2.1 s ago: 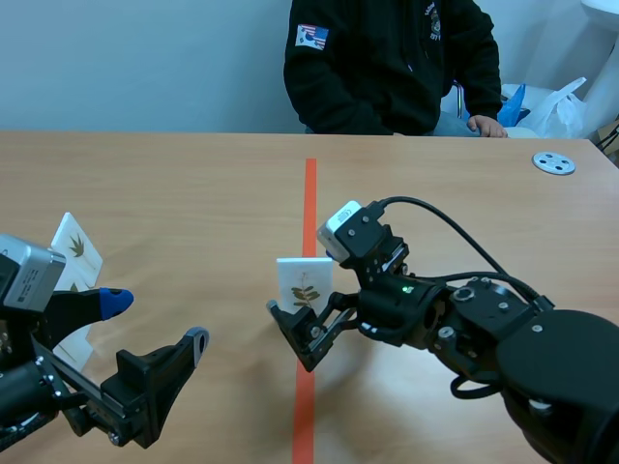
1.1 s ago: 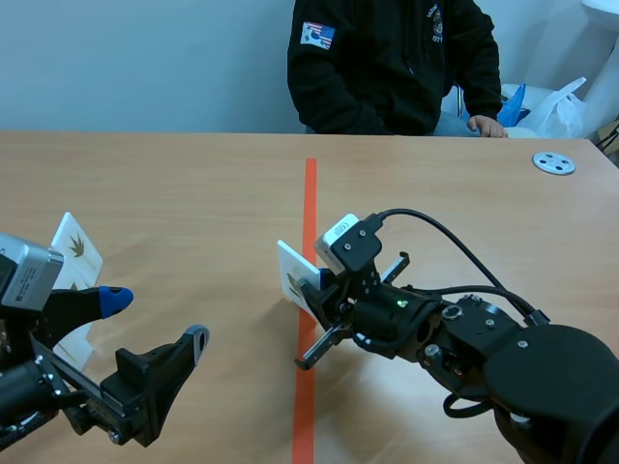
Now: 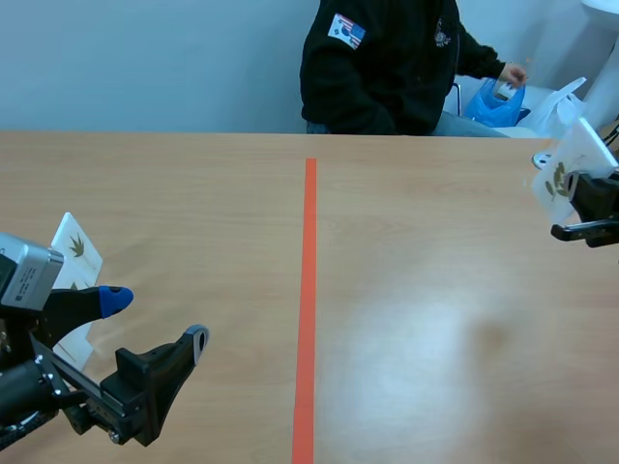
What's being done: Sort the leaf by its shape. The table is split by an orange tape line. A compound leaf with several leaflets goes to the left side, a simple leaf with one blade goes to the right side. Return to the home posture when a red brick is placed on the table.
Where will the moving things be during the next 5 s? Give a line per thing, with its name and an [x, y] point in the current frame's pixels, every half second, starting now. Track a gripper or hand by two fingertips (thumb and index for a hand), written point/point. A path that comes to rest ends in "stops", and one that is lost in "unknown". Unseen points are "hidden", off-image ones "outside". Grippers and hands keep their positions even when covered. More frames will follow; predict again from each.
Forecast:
white card with oval-leaflet sprig: [574, 172] [602, 247] [601, 275] [592, 281] [585, 286] stops
white card with fern leaf: hidden hidden hidden hidden [538, 121] [488, 118] [437, 114] [389, 181] [341, 248] [303, 302] [303, 302]
hand on the left: outside outside outside outside outside outside [432, 117]/[434, 127] [388, 182]/[380, 193] [343, 247]/[326, 258] [321, 266]/[299, 273] [387, 96]/[380, 83]
hand on the right: [514, 87]/[523, 84] outside outside outside [535, 108]/[545, 113] [489, 102]/[496, 107] [442, 96]/[448, 101] [456, 110]/[467, 114] [470, 124]/[487, 127] [482, 135]/[503, 138] [482, 135]/[504, 137]
robot's right gripper: [581, 180]/[586, 179] [607, 254]/[612, 254] [604, 281]/[613, 283] [569, 259]/outside [576, 229]/outside [510, 240]/[595, 210] [430, 288]/[507, 254] [424, 278]/[502, 243] [424, 278]/[502, 243] [415, 269]/[492, 234] [363, 281]/[433, 234]

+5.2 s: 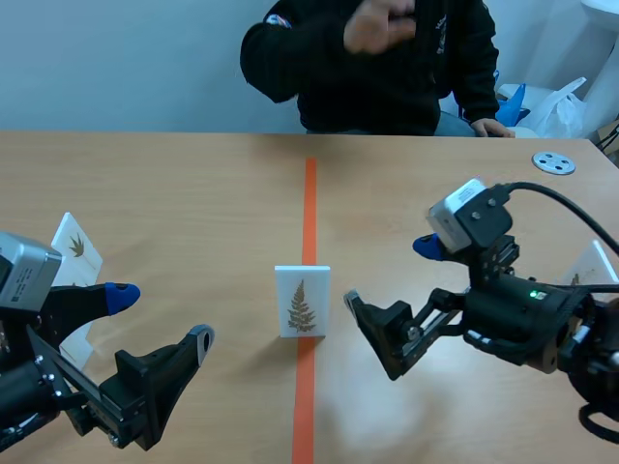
white card with fern leaf: [303, 302] [302, 301] [301, 301] [353, 279] [439, 242] [505, 238] [541, 283] [537, 288] [533, 293] stops
hand on the left: [413, 28]/[412, 7] outside outside outside outside [356, 29]/[351, 32] [411, 101]/[410, 112] [413, 112]/[414, 122] [415, 124]/[418, 131] [422, 130]/[425, 137] [437, 129]/[436, 137]
hand on the right: [483, 135]/[505, 137] [480, 136]/[499, 138] [478, 136]/[493, 140] [476, 136]/[489, 140] [475, 136]/[488, 140] [450, 100]/[460, 104] [390, 8]/[395, 13] [420, 57]/[428, 62] [450, 106]/[461, 111] [492, 124]/[502, 129] [527, 106]/[533, 110]
robot's left gripper: [140, 297]/[206, 328] [140, 297]/[205, 327] [140, 296]/[205, 326] [140, 296]/[205, 326] [115, 266]/[183, 298] [84, 301]/[151, 337] stops
robot's right gripper: [351, 295]/[414, 249] [295, 316]/[350, 267] [280, 313]/[310, 283] [299, 299]/[302, 296] [380, 245]/[384, 242] [550, 207]/[555, 206] [540, 278]/[544, 279] [516, 282]/[557, 289] [521, 222]/[601, 226] [488, 263]/[572, 232] [461, 284]/[540, 241]

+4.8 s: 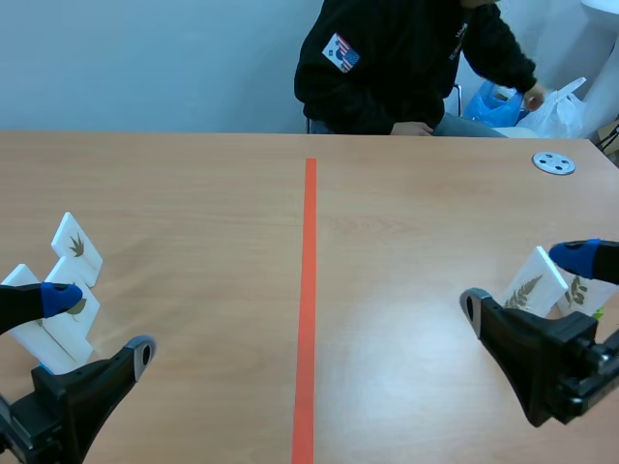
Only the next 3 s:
red and green brick stack: hidden hidden [502, 107] [414, 127] [340, 215] [302, 309] [302, 309]
hand on the left: [431, 129]/[430, 137] [446, 130]/[444, 137] [449, 112]/[454, 111] [419, 113]/[420, 121] [345, 191]/[328, 219] [309, 279]/[293, 280] [347, 168]/[339, 187]
hand on the right: [527, 106]/[533, 110] outside [496, 99]/[510, 101] [464, 93]/[480, 101] [482, 123]/[499, 129] [475, 130]/[493, 132] [459, 134]/[473, 138]
robot's right gripper: [472, 294]/[554, 254] [429, 310]/[504, 256] [365, 328]/[450, 275] [372, 316]/[460, 270] [372, 316]/[460, 270] [377, 312]/[466, 268] [377, 312]/[466, 268]

